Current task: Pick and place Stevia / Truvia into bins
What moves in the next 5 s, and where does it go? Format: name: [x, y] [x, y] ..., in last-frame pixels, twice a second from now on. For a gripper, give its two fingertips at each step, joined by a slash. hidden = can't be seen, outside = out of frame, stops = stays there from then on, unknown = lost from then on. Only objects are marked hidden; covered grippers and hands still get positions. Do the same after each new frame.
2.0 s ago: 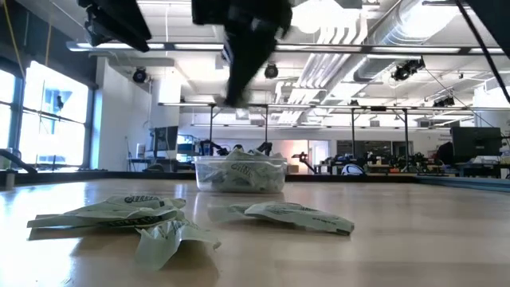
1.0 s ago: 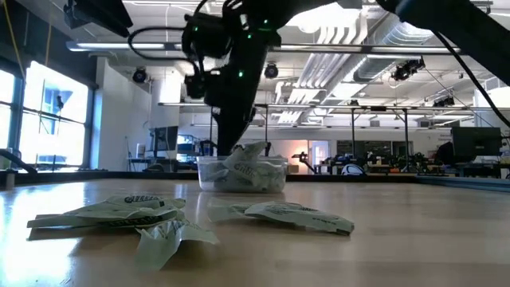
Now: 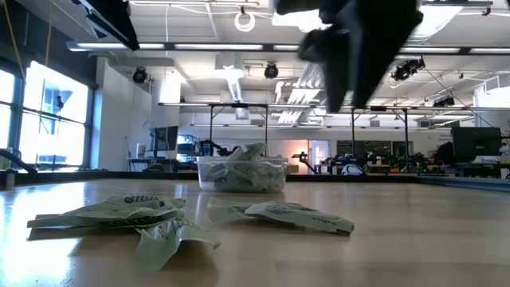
green sweetener packet: [146, 203] [146, 203] [146, 203] [146, 203] [146, 203] [153, 201] [180, 189] [221, 166] [236, 157] stops
robot's left gripper: [137, 48]/[134, 38] [159, 81]/[150, 69] [204, 49]/[202, 31] [175, 126]/[166, 116] [152, 172]/[120, 165] [139, 212]/[120, 216] [191, 159]/[191, 159] [238, 138]/[238, 138] [229, 169]/[229, 168] [221, 115]/[224, 103] [164, 51]/[162, 23]
robot's right gripper: [356, 108]/[333, 114] [451, 114]/[432, 115] [457, 103]/[433, 102] [466, 135]/[445, 136] [437, 127]/[419, 128] [430, 127]/[415, 128] [420, 122]/[409, 125] [384, 124]/[386, 125] [361, 119]/[364, 123] [357, 113]/[354, 126] [315, 138]/[309, 154]

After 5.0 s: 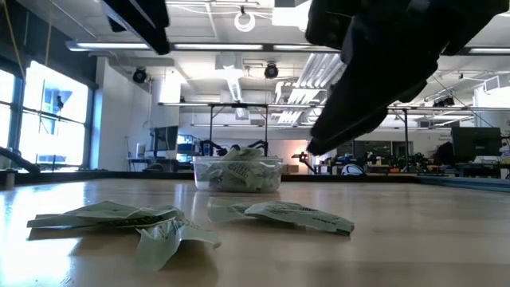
green sweetener packet: [300, 217] [300, 217] [296, 218] [312, 203] [266, 125] [248, 129] [244, 151] stops
robot's left gripper: [164, 51]/[162, 23] [75, 62]/[60, 48] [65, 85]/[44, 76] [58, 91]/[42, 82] [114, 59]/[107, 44] [137, 38]/[133, 18] [142, 33]/[137, 12] [203, 93]/[206, 73] [215, 144]/[227, 115] [230, 197]/[241, 189] [228, 231]/[231, 235]
robot's right gripper: [315, 138]/[309, 154] [314, 196]/[317, 203] [277, 222]/[288, 219] [325, 248]/[326, 246] [276, 130]/[276, 131] [246, 136]/[246, 136] [243, 147]/[249, 148] [333, 163]/[318, 161] [405, 160]/[385, 157] [405, 175]/[386, 166] [388, 167]/[376, 156]

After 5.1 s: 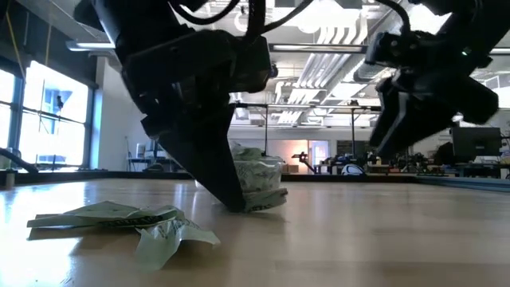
green sweetener packet: [252, 202] [242, 180] [233, 159] [230, 153] [231, 158] [233, 163] stops
green sweetener packet: [86, 217] [86, 217] [86, 217] [86, 217] [86, 217] [86, 217] [86, 217] [86, 217] [90, 215] [111, 204] [202, 147]
robot's left gripper: [232, 221]/[234, 223] [249, 89]/[249, 89] [233, 140]/[233, 140] [219, 167]/[219, 167] [221, 149]/[223, 145] [167, 115]/[161, 104] [83, 144]/[66, 123] [81, 174]/[64, 157] [86, 201]/[56, 195] [94, 232]/[82, 239] [193, 157]/[193, 157]
robot's right gripper: [380, 157]/[370, 148] [341, 110]/[343, 108] [320, 119]/[326, 120] [313, 130]/[321, 133] [314, 130]/[320, 133] [325, 131]/[324, 132] [336, 128]/[328, 128] [341, 129]/[330, 129] [336, 130]/[328, 128] [334, 135]/[329, 132] [327, 135]/[326, 132]

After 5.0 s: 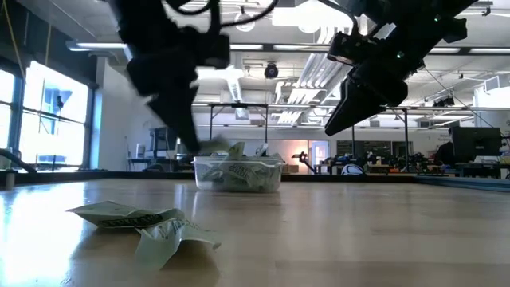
green sweetener packet: [202, 147] [213, 156] [222, 164] stops
green sweetener packet: [125, 215] [125, 215] [125, 215] [125, 215] [125, 215] [126, 215] [141, 196] [196, 127] [229, 141] [226, 161] [226, 162]
robot's left gripper: [193, 157]/[193, 157] [231, 135]/[231, 135] [230, 165]/[230, 165] [220, 131]/[220, 128] [170, 98]/[156, 77] [137, 189]/[94, 175] [139, 236]/[130, 239] [212, 116]/[212, 116] [234, 146]/[233, 146] [234, 155]/[234, 154] [243, 133]/[244, 129]
robot's right gripper: [327, 135]/[326, 132] [315, 131]/[317, 130] [288, 139]/[293, 139] [283, 134]/[283, 135] [301, 143]/[292, 143] [318, 150]/[306, 149] [310, 143]/[307, 140] [301, 97]/[308, 99] [299, 126]/[307, 125] [296, 129]/[304, 130] [296, 130]/[304, 130]

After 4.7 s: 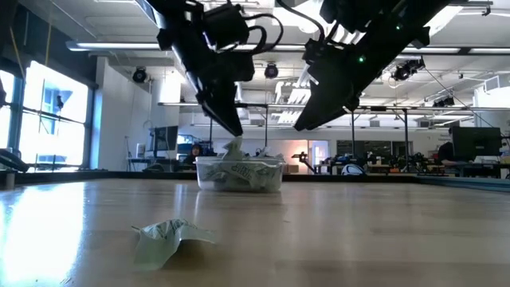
crumpled green sweetener packet: [173, 242] [173, 242] [173, 242] [173, 242] [173, 242] [173, 242] [173, 237] [192, 218] [244, 134] [236, 89] [229, 119]
robot's left gripper: [240, 138]/[242, 135] [242, 133]/[243, 129] [259, 101]/[266, 90] [263, 4]/outside outside outside outside outside [77, 43]/[67, 37] [106, 22]/[110, 13] [148, 72]/[152, 66]
robot's right gripper: [296, 129]/[304, 130] [297, 130]/[304, 130] [300, 127]/[303, 130] [352, 81]/[332, 102] [279, 90]/[268, 137] [275, 29]/[296, 74] [186, 157]/[242, 160] [185, 249]/[232, 225] [253, 204]/[255, 203] [231, 81]/[231, 81] [230, 124]/[230, 124]

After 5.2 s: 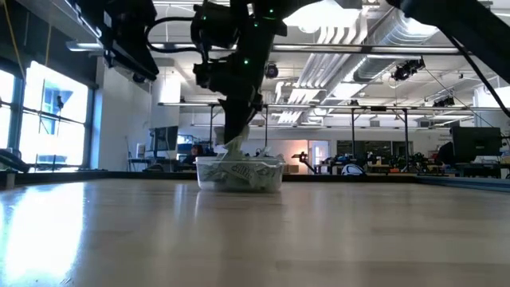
crumpled green sweetener packet: [232, 135] [235, 140] [233, 144] [228, 147] stops
robot's left gripper: [157, 79]/[160, 73] [167, 79]/[171, 72] [168, 80]/[171, 73] [172, 87]/[175, 80] [173, 87]/[176, 79] [176, 79]/[180, 67] [193, 56]/[199, 43] outside [190, 16]/outside [144, 62]/[133, 42] [148, 97]/[145, 81]
robot's right gripper: [230, 145]/[230, 145] [236, 151]/[236, 151] [233, 151]/[233, 151] [235, 149]/[236, 150] [241, 132]/[238, 135] [242, 118]/[239, 120] [345, 91]/[336, 93] outside/[389, 8] [414, 5]/[396, 37] [403, 26]/[393, 52] [416, 35]/[403, 55]

